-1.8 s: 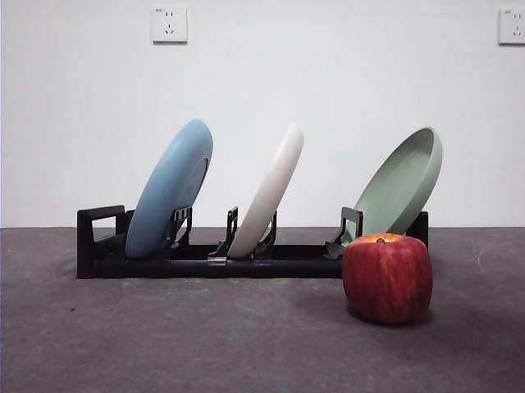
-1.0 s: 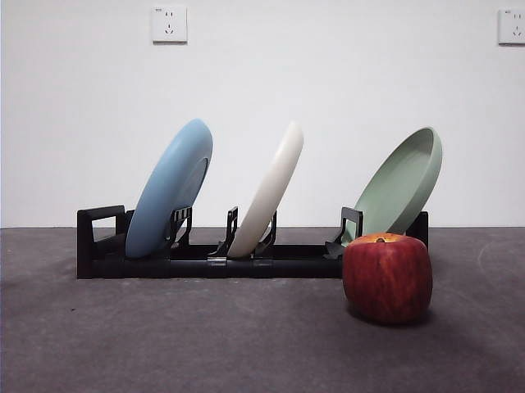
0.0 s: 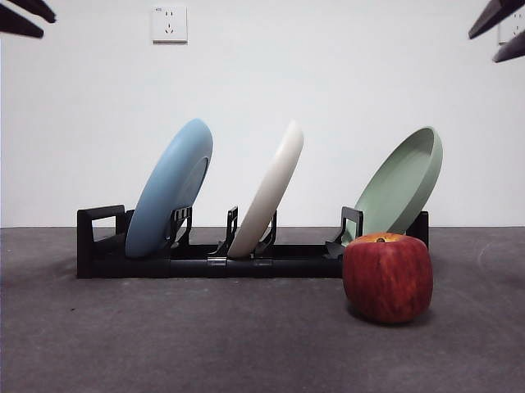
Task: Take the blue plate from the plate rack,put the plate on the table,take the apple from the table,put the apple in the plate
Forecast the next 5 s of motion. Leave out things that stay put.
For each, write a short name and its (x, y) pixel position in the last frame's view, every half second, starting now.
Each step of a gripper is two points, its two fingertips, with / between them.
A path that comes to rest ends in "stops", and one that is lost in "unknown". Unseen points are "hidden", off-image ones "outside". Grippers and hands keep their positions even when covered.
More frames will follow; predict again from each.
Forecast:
blue plate: (169, 188) (169, 188) (169, 188) (169, 188) (178, 168) (162, 72) (141, 106) (137, 198) (158, 292) (162, 312) (162, 312)
left gripper: (43, 34)/(55, 20) (89, 66)/(120, 43) (138, 101)/(179, 76) (171, 141)/(211, 123) (197, 121)/(214, 120) outside outside (199, 195)/(206, 201) (221, 267)/(232, 276) (230, 229)/(245, 240) outside
right gripper: (469, 37)/(494, 61) (465, 33)/(497, 64) (463, 31)/(500, 66) (463, 31)/(500, 66) (463, 32)/(500, 66) (464, 33)/(500, 66) (465, 45)/(502, 77) (465, 56)/(504, 86) (459, 55)/(499, 90) (412, 72)/(467, 109) (342, 164)/(425, 176)

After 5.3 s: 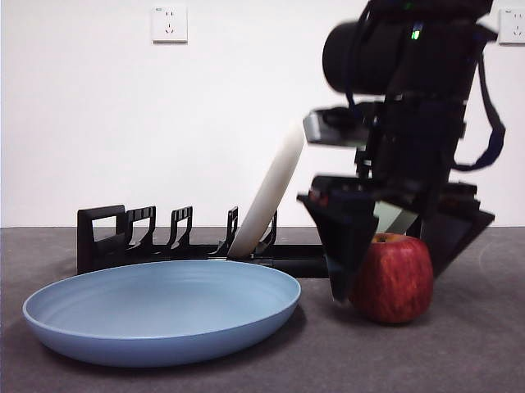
red apple: (387, 278) (376, 245) (202, 173) (179, 275) (171, 275) (165, 275) stops
left gripper: outside outside outside outside outside outside outside outside (94, 38)/(103, 31) (63, 27)/(71, 20) (43, 19)/(49, 12)
right gripper: (340, 301)/(428, 280) (333, 273)/(412, 245) (152, 186)/(234, 196) (130, 303)/(217, 287) (127, 208)/(221, 217) (135, 76)/(229, 113) outside (386, 45)/(391, 53) (395, 80)/(401, 89) (397, 86)/(403, 96) (397, 86)/(403, 96)

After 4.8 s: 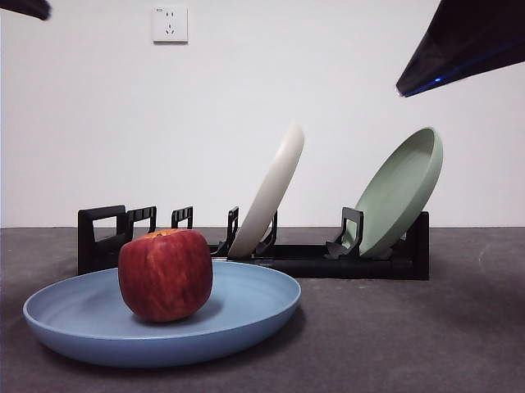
right gripper: (397, 86)/(403, 96) (397, 86)/(403, 96) (397, 86)/(403, 96) (397, 86)/(403, 96) (436, 61)/(441, 70) outside outside outside outside outside outside

